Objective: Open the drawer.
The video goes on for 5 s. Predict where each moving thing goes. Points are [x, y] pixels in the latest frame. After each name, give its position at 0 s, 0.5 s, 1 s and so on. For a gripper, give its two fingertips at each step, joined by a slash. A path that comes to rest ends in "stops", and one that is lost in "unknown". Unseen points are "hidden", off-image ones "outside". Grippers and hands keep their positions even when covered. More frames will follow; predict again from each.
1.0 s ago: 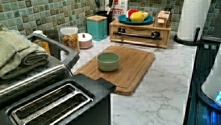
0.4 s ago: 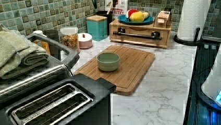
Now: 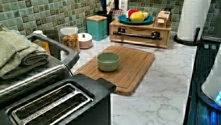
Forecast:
black robot gripper: [105, 11]/[117, 10] [118, 16]/[125, 13] [127, 21]/[132, 16] [134, 25]/[137, 19] [131, 28]/[134, 22] [130, 32]/[132, 25] [134, 39]/[136, 31] [134, 42]/[137, 34] [132, 43]/[136, 36] [130, 44]/[134, 38] [129, 44]/[132, 40]

